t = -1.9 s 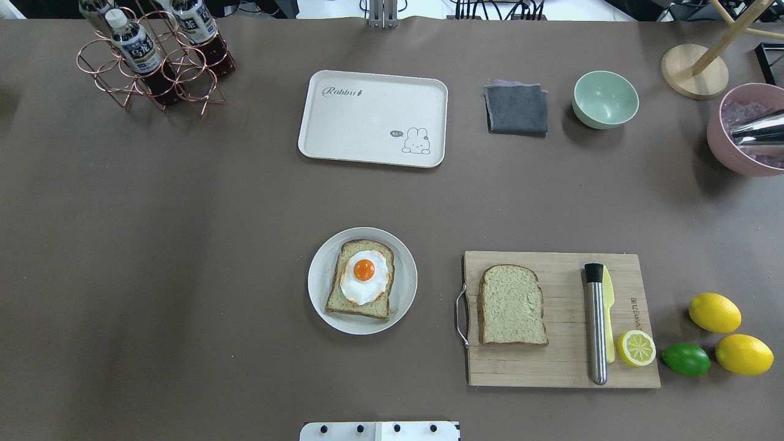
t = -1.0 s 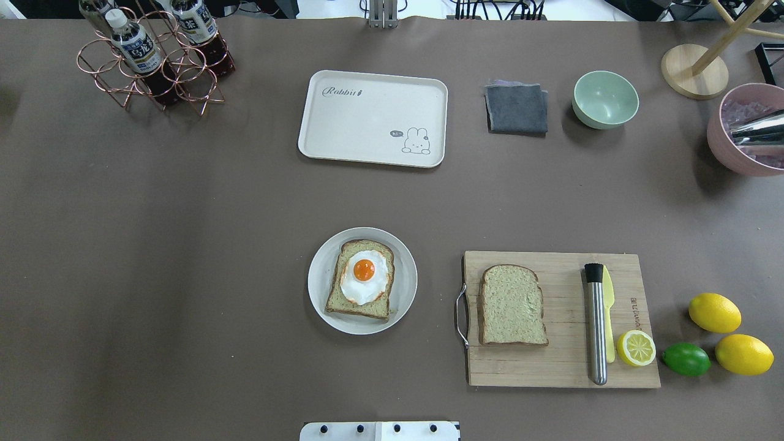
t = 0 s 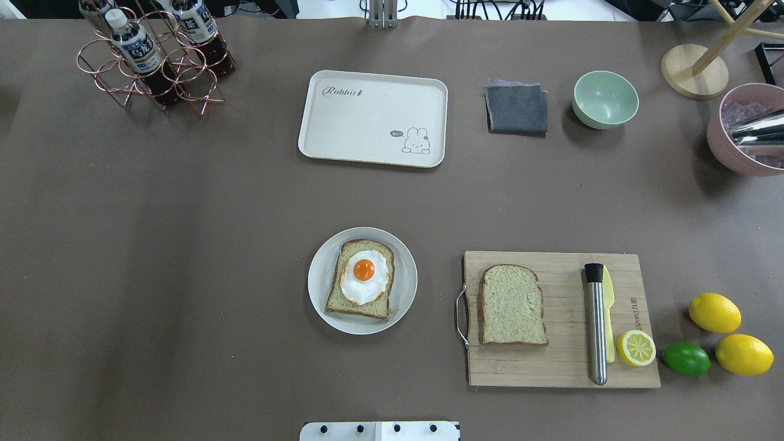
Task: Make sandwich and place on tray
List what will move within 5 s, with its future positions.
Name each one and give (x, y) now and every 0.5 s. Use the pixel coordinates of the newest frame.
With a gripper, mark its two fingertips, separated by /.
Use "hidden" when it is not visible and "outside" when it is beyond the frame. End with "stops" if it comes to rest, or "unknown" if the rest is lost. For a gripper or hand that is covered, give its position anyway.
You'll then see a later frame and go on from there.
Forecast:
robot's right gripper: outside outside outside outside outside outside (685, 243)/(724, 244) (566, 261)/(605, 264) (522, 283)/(561, 286) (518, 298)/(551, 301) (521, 305)/(540, 306)

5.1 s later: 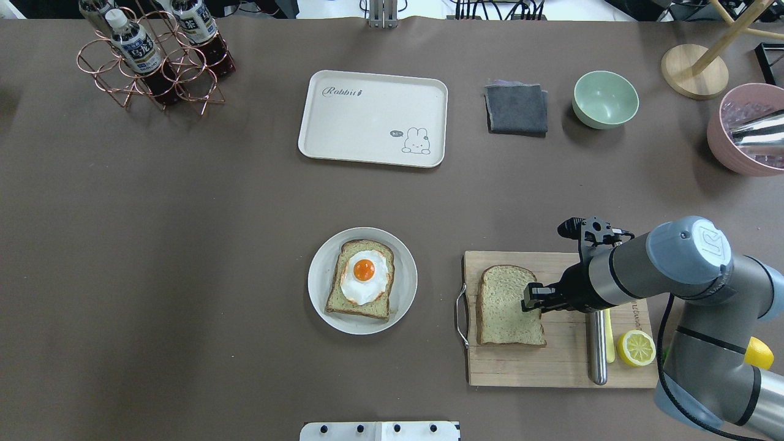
plain bread slice: (510, 306) (492, 298) (465, 274) (418, 258) (382, 265) (368, 278) (364, 280) (362, 280) (359, 275) stops
robot's right gripper: (522, 306)/(538, 307) (521, 306)/(524, 306) (489, 276)/(492, 276) (443, 255)/(445, 256) (403, 265)/(406, 266) (392, 279)/(395, 280) (388, 281)/(391, 281) (387, 280)/(390, 281) (380, 273)/(383, 274) (378, 269)/(380, 269) (385, 274)/(388, 274)

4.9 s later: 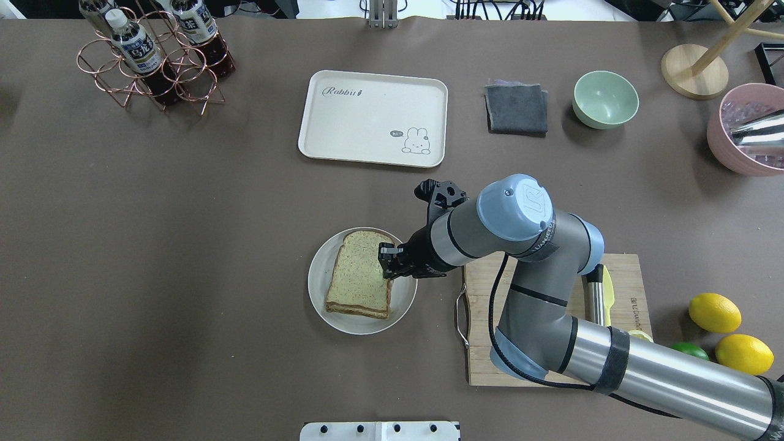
robot's left gripper: outside outside outside outside (86, 217)/(127, 218) (202, 252)/(246, 252) (261, 271)/(309, 273) (273, 277)/(322, 279) (285, 274)/(330, 276) (298, 274)/(326, 275) (302, 274)/(324, 275)
robot's right gripper: (385, 273)/(387, 274) (379, 274)/(391, 276) (371, 268)/(402, 276) (406, 242)/(447, 255) (476, 212)/(515, 229) (569, 209)/(607, 221) (646, 219)/(683, 226) (709, 236)/(746, 239) (759, 259)/outside (766, 261)/outside (768, 261)/outside

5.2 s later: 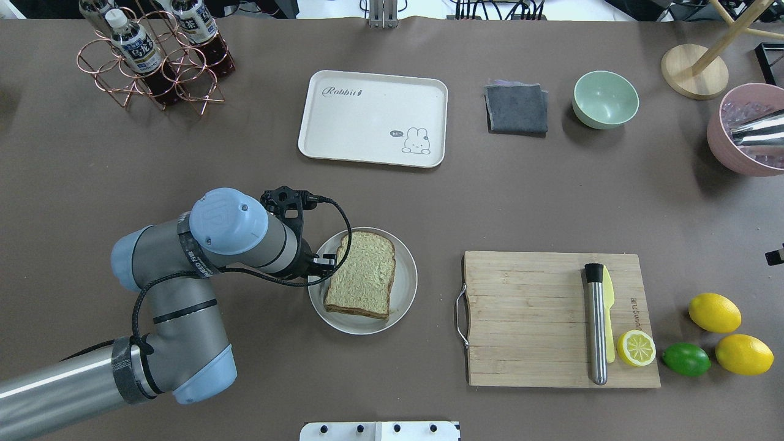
plain bread slice: (361, 273) (365, 269) (372, 253) (379, 206) (382, 158) (382, 118) (381, 100) stops
round white plate: (363, 281) (365, 277) (370, 262) (376, 216) (378, 169) (378, 128) (376, 111) stops
bread slice with fried egg: (361, 279) (364, 275) (370, 259) (377, 213) (379, 166) (379, 125) (377, 108) stops
robot's left gripper: (305, 273)/(325, 273) (316, 272)/(319, 273) (318, 257)/(320, 257) (324, 215)/(326, 215) (336, 147)/(338, 147) (333, 113)/(335, 113) (331, 110)/(333, 109) (325, 109)/(335, 107) (296, 107)/(326, 101) (185, 122)/(221, 119) (68, 124)/(111, 134)
robot's right gripper: (769, 260)/outside (772, 258)/outside (774, 260)/outside (780, 266)/outside outside outside outside outside outside outside outside

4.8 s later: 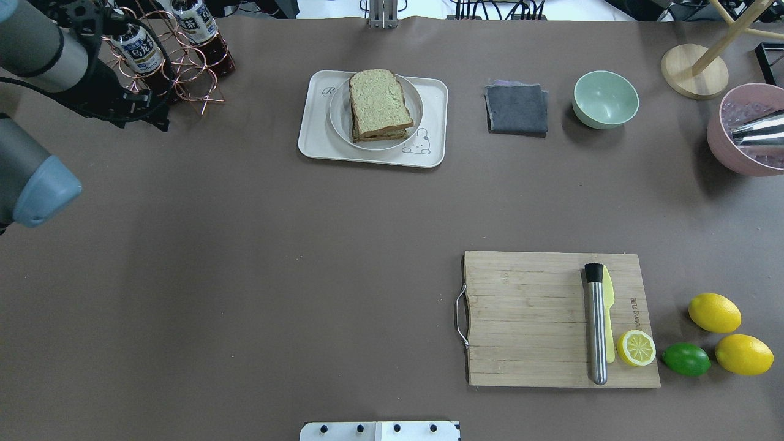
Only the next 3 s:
robot's left gripper: (121, 123)/(161, 128) outside/(36, 142) outside outside outside outside outside

